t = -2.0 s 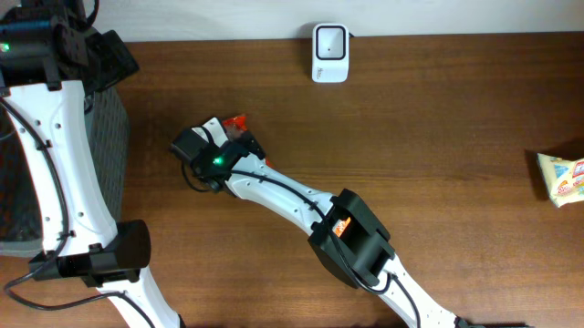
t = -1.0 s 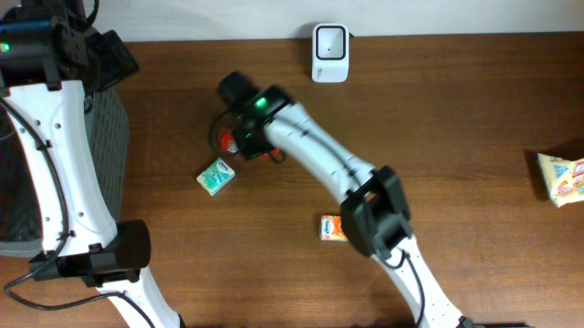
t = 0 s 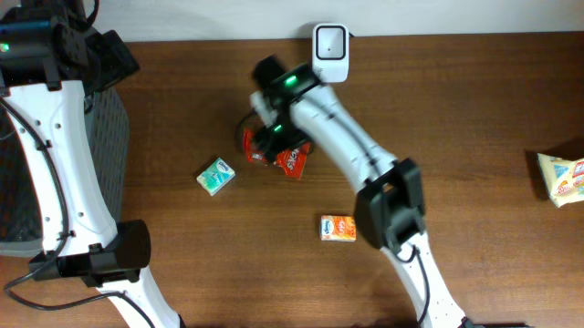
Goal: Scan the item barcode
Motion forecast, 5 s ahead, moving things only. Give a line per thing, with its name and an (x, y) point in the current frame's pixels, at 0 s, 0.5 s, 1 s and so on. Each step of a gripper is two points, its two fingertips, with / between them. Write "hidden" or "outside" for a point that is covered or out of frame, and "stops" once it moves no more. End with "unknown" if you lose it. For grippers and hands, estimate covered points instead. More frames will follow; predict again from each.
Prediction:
red snack packet: (276, 152) (276, 152) (276, 148) (267, 159) (278, 174) (282, 179) (282, 179) (282, 179) (282, 179) (286, 179) (270, 182)
robot's left gripper: (69, 99)/(120, 69) (69, 99)/(120, 69) (69, 99)/(120, 69) (69, 99)/(120, 69) (71, 99)/(122, 69) (165, 127)/(212, 114) (205, 184)/(251, 176) (226, 180)/(266, 166) (257, 193)/(282, 164) (259, 186)/(278, 164) (268, 170)/(270, 168)
robot's right gripper: (264, 162)/(289, 146) (261, 170)/(280, 136) (279, 149)/(282, 145) (262, 149)/(263, 149) (280, 145)/(280, 145) (315, 116)/(353, 113) (363, 74)/(408, 81) stops

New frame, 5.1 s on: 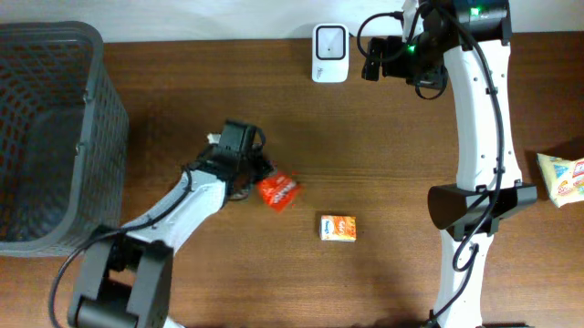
red snack packet: (266, 182) (224, 123) (252, 151) (264, 163) (265, 164) (273, 165) (287, 168) (293, 166) (293, 161) (293, 157) (291, 154)
robot's left gripper: (258, 170)/(260, 168) (217, 122)/(219, 122) (266, 147)/(299, 164) (180, 93)/(237, 93) (108, 137)/(164, 122) (111, 151)/(166, 135) (140, 151)/(191, 138) (158, 157)/(205, 144) (161, 156)/(208, 144) stops
robot's right gripper: (364, 74)/(409, 81) (364, 74)/(409, 81) (364, 74)/(409, 81) (349, 87)/(358, 89) (264, 149)/(264, 149) (282, 172)/(282, 172) (301, 142)/(301, 142) (306, 145)/(306, 145) (326, 147)/(326, 147) (296, 154)/(296, 154) (341, 135)/(341, 135)

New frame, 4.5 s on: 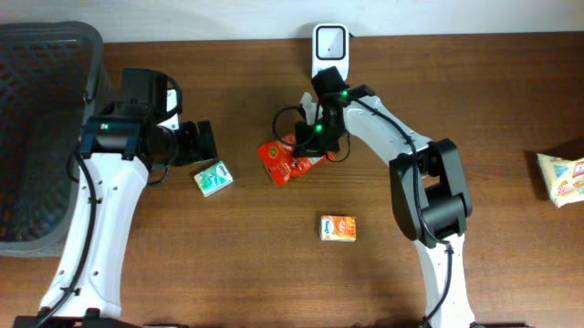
red snack packet: (293, 157) (291, 154) (289, 153) (290, 151) (298, 148) (308, 145) stops
robot's left gripper: (163, 158)/(210, 146) (164, 158)/(210, 146) (164, 159)/(210, 147) (164, 159)/(210, 147) (164, 160)/(210, 148) (164, 158)/(210, 146) (164, 157)/(210, 145) (164, 157)/(210, 145) (164, 156)/(210, 145) (185, 146)/(227, 134) (211, 150)/(251, 140)
robot's right gripper: (296, 154)/(296, 154) (341, 135)/(341, 135) (355, 154)/(355, 154) (291, 146)/(291, 146) (347, 155)/(347, 155) (338, 119)/(372, 122) (322, 115)/(368, 115) (327, 150)/(369, 154) (308, 150)/(337, 168) (292, 152)/(319, 166) (302, 148)/(315, 155)

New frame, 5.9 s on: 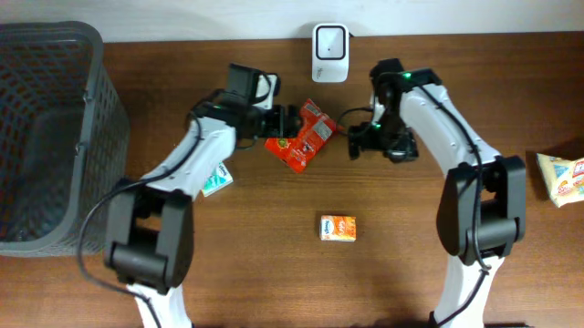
red snack packet: (304, 136) (306, 139) (309, 142) (284, 122) (247, 118) (236, 126) (240, 128) (241, 128) (259, 127) (281, 125) (304, 123)
robot's left gripper: (266, 121)/(302, 121) (272, 130)/(307, 132) (298, 150)/(306, 150) (290, 148)/(292, 148) (239, 105)/(242, 106) (288, 130)/(311, 144) (217, 107)/(254, 115) (234, 129)/(264, 143) (230, 131)/(258, 144) (242, 136)/(246, 138) (299, 131)/(303, 131)
robot's right gripper: (354, 158)/(394, 161) (398, 167)/(438, 180) (397, 167)/(438, 179) (397, 167)/(438, 179) (397, 164)/(437, 176) (394, 164)/(433, 176) (390, 159)/(428, 172) stops

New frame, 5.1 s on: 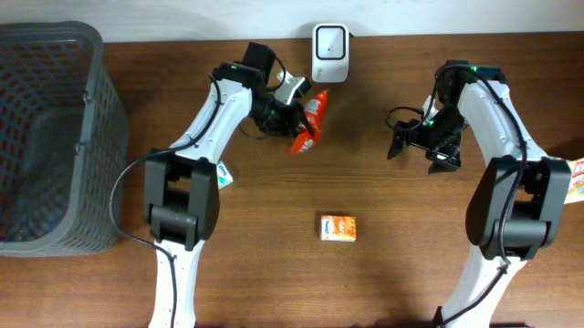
red snack packet: (308, 122) (310, 142) (302, 138) (302, 138) (306, 134) (311, 130) (315, 126) (304, 129) (303, 134) (339, 141) (347, 142)
robot's left gripper: (308, 133)/(312, 134) (286, 148)/(312, 146) (240, 109)/(280, 112) (180, 111)/(220, 99) (173, 112)/(213, 99) (173, 113)/(213, 100) (171, 113)/(211, 101) (171, 113)/(211, 101) (171, 116)/(211, 104) (176, 120)/(215, 107) (169, 101)/(212, 86)
robot's right gripper: (390, 157)/(428, 171) (387, 159)/(425, 174) (328, 136)/(362, 143) (298, 154)/(322, 121) (286, 171)/(298, 134) (297, 162)/(310, 126) (312, 136)/(313, 134) (288, 120)/(288, 120) (330, 133)/(334, 132) (361, 100)/(404, 102) (335, 131)/(370, 146)

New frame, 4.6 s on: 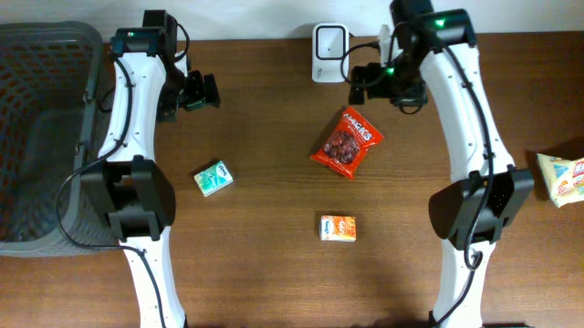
red snack packet: (347, 142) (347, 142) (347, 142) (349, 147) (350, 147) (355, 151) (355, 144) (339, 96) (351, 80) (348, 30) (324, 16)
robot's left gripper: (178, 119)/(217, 106) (169, 101)/(212, 86) stops
robot's right gripper: (349, 102)/(391, 103) (337, 136)/(367, 150) (339, 141)/(366, 153) (340, 137)/(368, 150) (335, 145)/(363, 156) (350, 151)/(358, 154) (355, 145)/(356, 145) (343, 103)/(344, 104) (356, 89)/(356, 89) (351, 35)/(352, 36) (339, 27)/(340, 27)

